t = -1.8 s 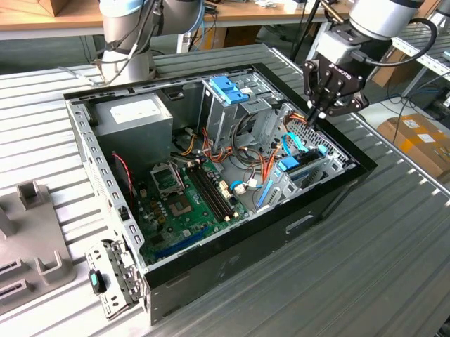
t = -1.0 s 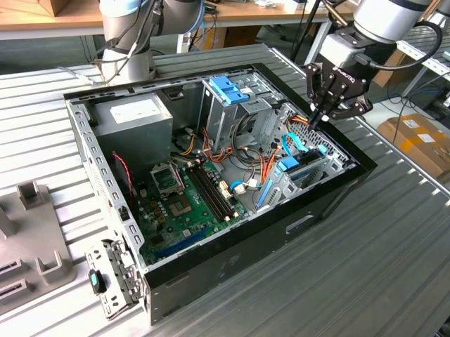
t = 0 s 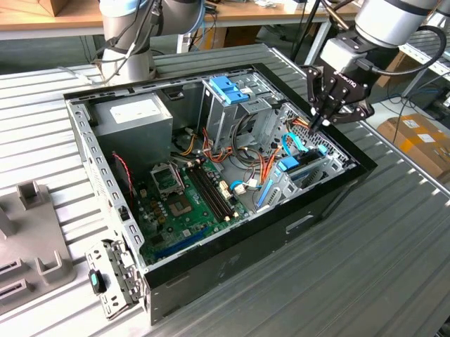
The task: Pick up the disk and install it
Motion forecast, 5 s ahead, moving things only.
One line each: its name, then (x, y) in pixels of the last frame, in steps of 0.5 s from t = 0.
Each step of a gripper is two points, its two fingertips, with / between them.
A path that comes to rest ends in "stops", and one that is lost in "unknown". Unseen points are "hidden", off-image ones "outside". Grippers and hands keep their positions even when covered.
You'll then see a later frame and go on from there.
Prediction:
black SATA power connector with coloured wires: (311, 130) (312, 134) (313, 138) (312, 141) (312, 142) (311, 142) (311, 143) stops
gripper: (314, 127)/(317, 129) (317, 131)/(319, 133) (316, 134)/(318, 136) (315, 136)/(317, 139) (315, 138)/(317, 140) (315, 139)/(317, 141) (315, 138)/(317, 141) (314, 138)/(317, 141) (313, 139)/(316, 142) stops

